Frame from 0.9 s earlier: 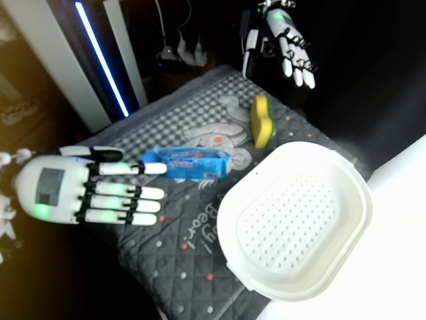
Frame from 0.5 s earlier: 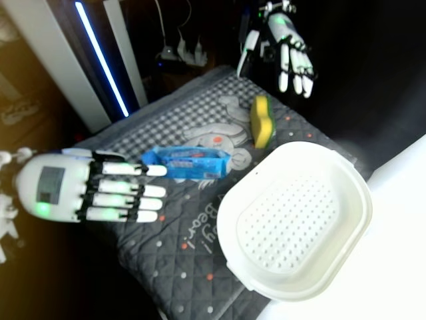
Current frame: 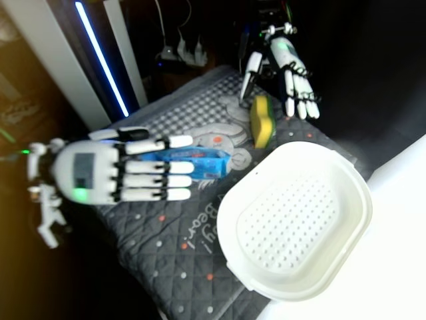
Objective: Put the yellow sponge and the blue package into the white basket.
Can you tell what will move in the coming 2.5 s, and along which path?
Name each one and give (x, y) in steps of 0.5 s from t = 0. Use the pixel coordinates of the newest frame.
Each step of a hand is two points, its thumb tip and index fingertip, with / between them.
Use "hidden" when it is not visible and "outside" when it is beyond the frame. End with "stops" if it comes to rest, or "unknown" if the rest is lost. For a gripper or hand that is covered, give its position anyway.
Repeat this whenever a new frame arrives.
yellow and green sponge: (262, 121) (262, 121) (255, 116) (259, 94) (299, 136) (307, 177)
blue package: (188, 163) (188, 163) (179, 163) (194, 156) (239, 195) (270, 218)
left robot hand: (148, 133)/(192, 140) (168, 141)/(213, 146) (167, 148)/(210, 156) (182, 141)/(222, 151) (225, 185)/(258, 199) (258, 204)/(292, 222)
right robot hand: (242, 101)/(290, 115) (240, 112)/(280, 136) (252, 104)/(273, 129) (261, 85)/(266, 111) (295, 122)/(325, 155) (289, 159)/(327, 192)

